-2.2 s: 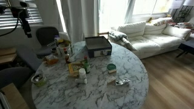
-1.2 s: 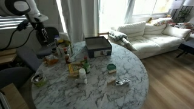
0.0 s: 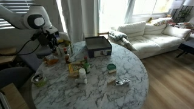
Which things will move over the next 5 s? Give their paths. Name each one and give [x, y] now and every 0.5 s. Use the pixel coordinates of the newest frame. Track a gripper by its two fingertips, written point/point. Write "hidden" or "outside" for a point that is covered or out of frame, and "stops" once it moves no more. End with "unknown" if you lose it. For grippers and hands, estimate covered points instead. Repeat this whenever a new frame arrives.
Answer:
clear plastic container: [65, 48] [65, 48] [65, 48] [65, 48] [65, 48] [65, 47] [64, 43] [59, 41] [55, 38] [50, 42] [45, 54]
gripper: [55, 51]/[57, 46] [60, 50]/[61, 46] [62, 50]/[64, 46] [64, 49]/[64, 48] [64, 48]/[64, 47] [64, 46]/[64, 46] [63, 42]/[63, 42] [61, 37]/[62, 37] [56, 35]/[56, 35] [49, 39]/[49, 38] [46, 53]/[46, 53]

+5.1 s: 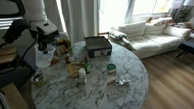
clear plastic container: [44, 56] [45, 58] [47, 62] [54, 64] [56, 66] [59, 68] [61, 70] [61, 70] [60, 71] stops
gripper: [46, 54]/[46, 53] [46, 54]/[46, 53] [48, 61]/[48, 60] [54, 65]/[54, 64] [58, 66]/[58, 65] [59, 68]/[59, 67] [61, 69]/[61, 69] [63, 70]/[63, 69] [64, 70]/[64, 64] [59, 65]/[60, 55] [57, 61]/[58, 51]

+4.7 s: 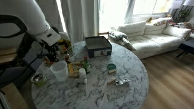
clear plastic container: [60, 71] [60, 71] [60, 71] [60, 71] [60, 71] [61, 70] [64, 70] [65, 72] [62, 72] [60, 73] [58, 74]
wooden block: [73, 76] [73, 76] [73, 76] [73, 76] [73, 76] [74, 76] [76, 77] [78, 77] stops
gripper: [57, 62]/[58, 51] [57, 61]/[58, 51] [54, 61]/[54, 50] [55, 64]/[53, 55] [57, 66]/[55, 62] [59, 65]/[59, 64] [62, 65]/[62, 65] [62, 67]/[61, 67] [59, 69]/[59, 69] [58, 69]/[56, 67] [56, 67]/[53, 61]

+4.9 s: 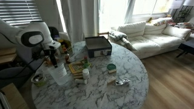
clear plastic container: [59, 74] [56, 75] [54, 76] [53, 77] stops
gripper: [57, 67]/[54, 62] [55, 66]/[53, 60] [54, 63]/[53, 56] [56, 59]/[56, 51] [61, 60]/[64, 51] [58, 73]/[66, 64] [54, 77]/[63, 67] [50, 82]/[62, 74] [47, 86]/[60, 79] [42, 85]/[56, 80] [43, 84]/[56, 79]

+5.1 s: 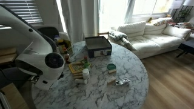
clear plastic container: [52, 77] [53, 76] [55, 74] [58, 70] [61, 70] [63, 82] [60, 86] [59, 87] [61, 86] stops
gripper: [43, 84]/[57, 79] [49, 83]/[60, 79] [51, 82]/[62, 77] [56, 77]/[66, 71] [59, 72]/[68, 65] [58, 69]/[67, 62] [58, 72]/[68, 64] [54, 83]/[67, 75] [54, 87]/[67, 80] [56, 90]/[70, 84] [56, 94]/[69, 88]

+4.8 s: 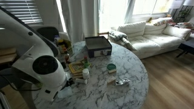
clear plastic container: [63, 85] [61, 85] [62, 83] [62, 79] [61, 76] [60, 73] [59, 69] [60, 66] [60, 68] [60, 71] [61, 74]
gripper: [56, 92]/[69, 86] [56, 94]/[69, 88] [58, 90]/[69, 85] [60, 86]/[70, 80] [59, 79]/[69, 73] [57, 75]/[67, 69] [60, 72]/[68, 66] [61, 66]/[68, 60] [60, 66]/[67, 60] [61, 69]/[68, 64] [60, 72]/[68, 67]

